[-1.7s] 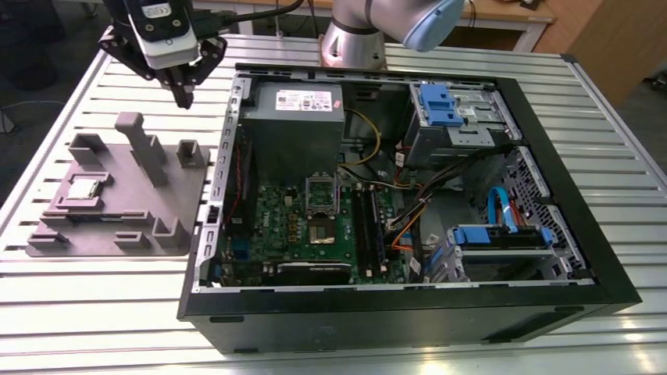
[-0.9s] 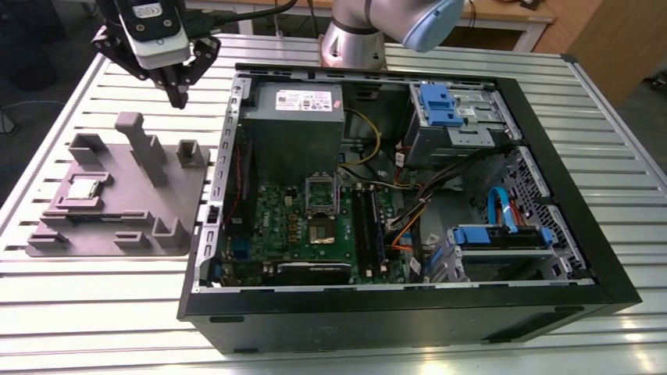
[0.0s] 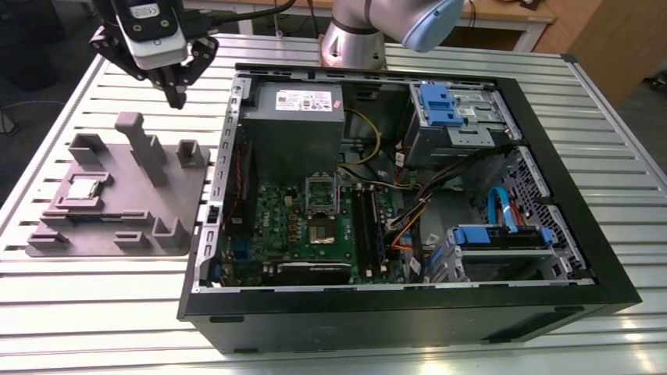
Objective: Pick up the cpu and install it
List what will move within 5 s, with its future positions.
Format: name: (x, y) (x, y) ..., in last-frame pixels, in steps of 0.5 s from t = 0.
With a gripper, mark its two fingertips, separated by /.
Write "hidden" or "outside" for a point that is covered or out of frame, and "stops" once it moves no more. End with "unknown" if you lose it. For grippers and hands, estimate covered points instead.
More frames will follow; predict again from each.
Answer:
gripper: (181, 111)/(181, 111) (179, 112)/(179, 112) (178, 112)/(178, 112) (178, 112)/(177, 112) (177, 112)/(176, 112) (175, 112)/(175, 112) (173, 112)/(173, 112) (171, 112)/(171, 112) stops

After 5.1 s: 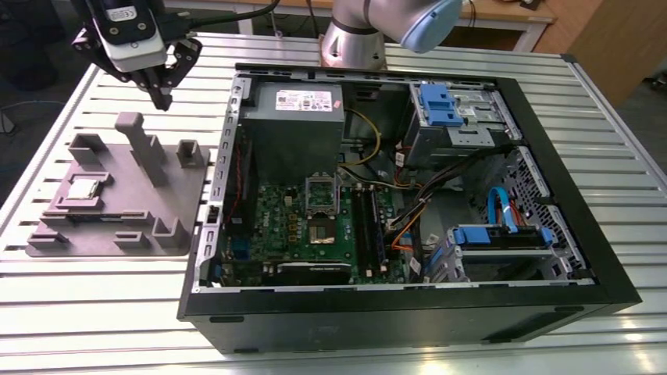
gripper: (167, 113)/(167, 113) (166, 113)/(166, 113) (166, 113)/(165, 113) (163, 113)/(162, 113) (158, 113)/(158, 113) (154, 113)/(154, 113) (150, 114)/(150, 114) (147, 114)/(147, 114) (145, 114)/(145, 114) stops

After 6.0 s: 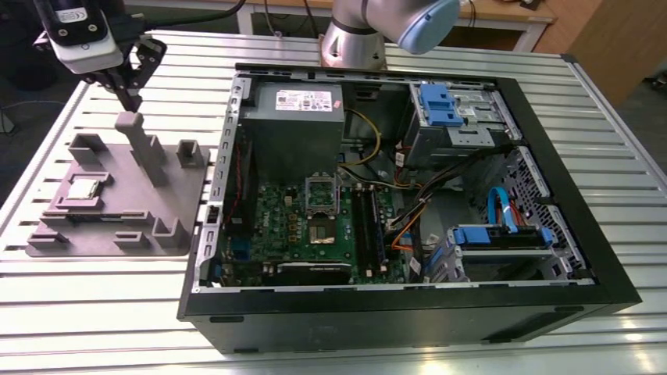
gripper: (137, 115)/(137, 115) (134, 115)/(134, 115) (131, 115)/(131, 115) (127, 115)/(127, 115) (123, 115)/(123, 115) (120, 115)/(120, 115) (117, 116)/(117, 116) (114, 116)/(114, 116) (109, 116)/(109, 116) (105, 116)/(105, 116) (100, 116)/(100, 116)

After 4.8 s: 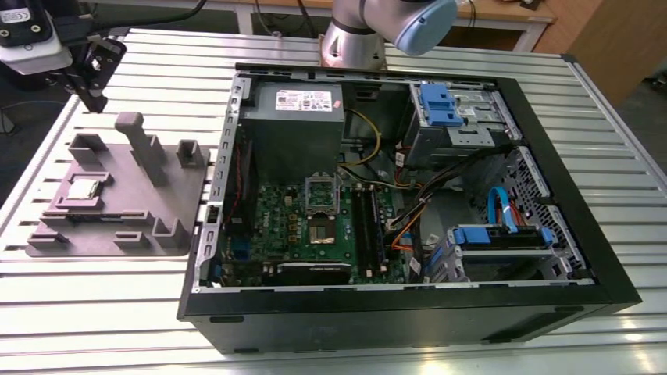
gripper: (102, 116)/(102, 116) (97, 117)/(97, 117) (87, 117)/(87, 117) (75, 117)/(74, 117) (58, 117)/(58, 117) (41, 118)/(41, 118) (37, 118)/(37, 118) (37, 118)/(37, 118) (37, 118)/(37, 118) (39, 118)/(34, 117) (47, 118)/(26, 117)

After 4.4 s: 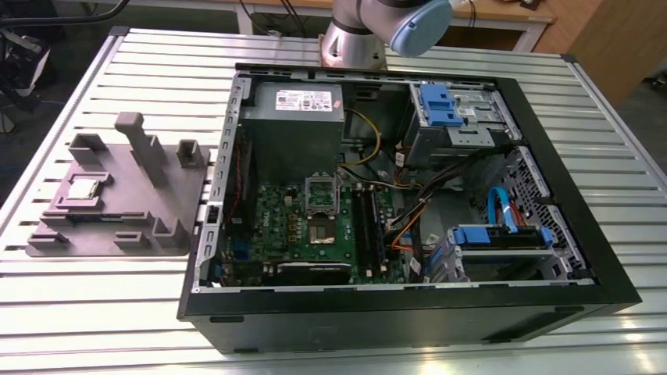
gripper: (37, 118)/(37, 118) (45, 118)/(29, 117) (51, 118)/(21, 116) (57, 117)/(12, 114) (57, 118)/(11, 116) (59, 119)/(12, 118) (59, 120)/(12, 119) (60, 121)/(13, 120) stops

